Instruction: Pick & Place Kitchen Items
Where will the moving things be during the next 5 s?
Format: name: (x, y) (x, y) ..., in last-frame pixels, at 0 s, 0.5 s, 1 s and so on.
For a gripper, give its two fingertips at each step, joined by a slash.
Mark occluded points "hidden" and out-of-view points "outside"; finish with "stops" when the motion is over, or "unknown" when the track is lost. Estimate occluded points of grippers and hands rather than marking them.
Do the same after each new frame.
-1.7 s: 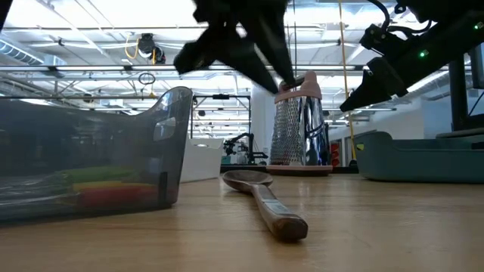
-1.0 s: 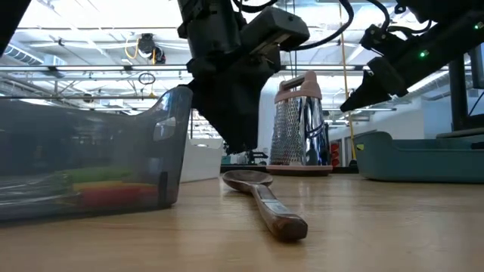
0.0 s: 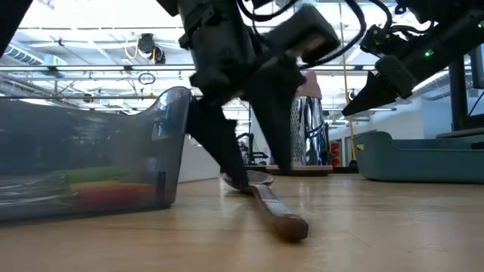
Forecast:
wooden spoon: (265, 201) (256, 198) (244, 189) (246, 178) (257, 149) (265, 109) (285, 78) (336, 27) (340, 11) (340, 3) (339, 3)
translucent gray bin: (89, 156) (89, 156) (82, 157) (77, 158) stops
robot's left gripper: (240, 182)/(277, 168) (243, 197)/(271, 189) (246, 192)/(253, 192) (264, 183)/(266, 183) (274, 152)/(276, 152) (277, 106)/(279, 105) (293, 82)/(295, 80) outside outside outside outside
robot's right gripper: (343, 111)/(345, 111) (343, 111)/(345, 110) (343, 111)/(345, 111) (343, 111)/(345, 111) (345, 111)/(345, 111) (362, 101)/(359, 102) (388, 96)/(381, 100) (375, 40)/(369, 51) (378, 15)/(369, 28) (357, 11)/(351, 23) (344, 9)/(338, 22)

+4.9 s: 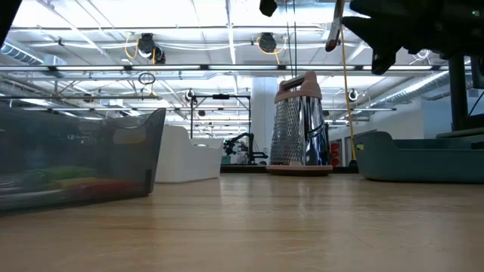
wooden spoon: (340, 3) (338, 5) (337, 7) (336, 11) (337, 18) (352, 36) (364, 36) (371, 24) (368, 11) (395, 37) (416, 71)
robot's left gripper: outside outside outside outside (336, 1)/outside (328, 16)/(338, 8) (327, 19)/(337, 11) (327, 19)/(337, 11) (324, 25)/(334, 17) (269, 2)/outside (266, 13)/(272, 8)
robot's right gripper: (348, 6)/(342, 19) (333, 4)/(327, 17) (331, 8)/(326, 17) (329, 15)/(327, 18) (329, 25)/(328, 28) (346, 63)/(345, 65) (360, 61)/(359, 63) (365, 49)/(364, 52) (358, 39)/(357, 41) (399, 34)/(398, 36) (477, 66)/(476, 68)

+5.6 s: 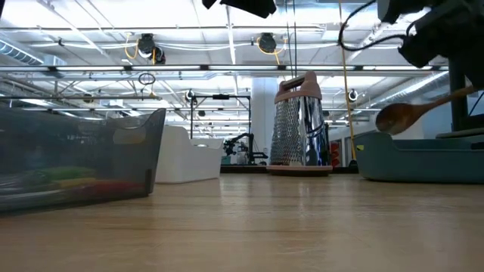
wooden spoon: (433, 104) (429, 124) (429, 138) (431, 142) (431, 144) (432, 145) (436, 146) stops
robot's left gripper: (267, 15)/(273, 10) (260, 24)/(264, 20) (260, 24)/(265, 20) (258, 26)/(263, 22) (258, 26)/(263, 22) (258, 26)/(263, 22) (258, 26)/(263, 22) (256, 28)/(261, 24) (251, 29)/(255, 25) (248, 17)/(252, 12) (246, 16)/(250, 11)
robot's right gripper: outside (476, 107)/(477, 108) (458, 129)/(459, 130) (467, 130)/(468, 131) (467, 134)/(469, 135) (468, 134)/(471, 134) outside (429, 76)/(439, 87) (374, 69)/(381, 80) (422, 35)/(427, 52) outside

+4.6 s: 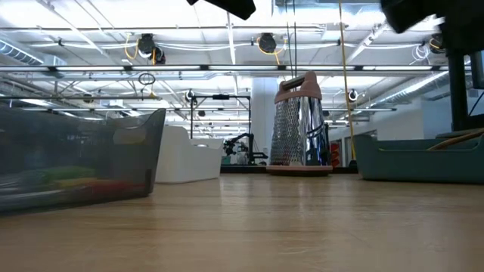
robot's left gripper: (248, 17)/(252, 12) (246, 15)/(250, 10) (245, 11)/(249, 5) (245, 11)/(249, 4) (244, 9)/(248, 3) (244, 8)/(248, 1) (243, 5)/outside stops
robot's right gripper: (462, 21)/(468, 39) outside outside outside outside outside outside outside outside outside outside

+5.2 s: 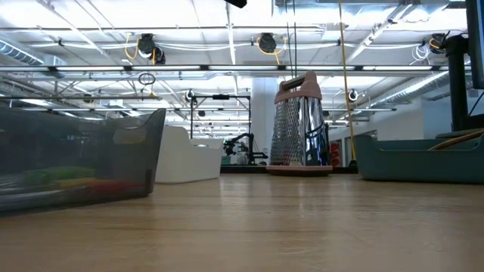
red silicone spoon: hidden (469, 176) (440, 178) (424, 169) (421, 144) (419, 114) (421, 98) (427, 109) (426, 115) (424, 130) (420, 146)
robot's left gripper: (244, 5)/outside (244, 5)/outside (243, 6)/outside (243, 6)/outside (243, 6)/outside (243, 6)/outside (244, 6)/outside (246, 12)/(250, 5) (247, 15)/(251, 10) stops
robot's right gripper: outside outside outside outside outside (434, 101)/(434, 104) (464, 104)/(466, 106) (445, 104)/(449, 106) (434, 110)/(438, 112) (431, 122)/(437, 125) (413, 123)/(425, 130)

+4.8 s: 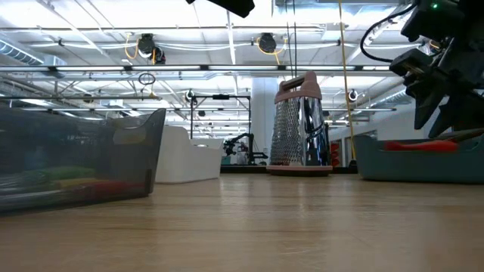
red silicone spoon: (420, 146) (419, 147) (419, 147) (419, 147) (419, 147) (419, 147) (422, 147) (429, 148) (432, 148) stops
robot's left gripper: (246, 15)/(250, 9) (246, 15)/(250, 9) (247, 15)/(250, 9) (259, 18)/(263, 12) (262, 17)/(267, 11) (261, 14)/(266, 7) (260, 9)/(265, 1) (261, 8)/(265, 0) (261, 9)/(266, 2) stops
robot's right gripper: (418, 124)/(431, 131) (379, 79)/(385, 92) (381, 36)/(381, 41) (390, 32)/(390, 32) (409, 100)/(409, 100) (390, 121)/(390, 121) (387, 143)/(387, 143) (395, 137)/(395, 137) (401, 124)/(401, 124) (392, 98)/(392, 98) (407, 82)/(407, 82)

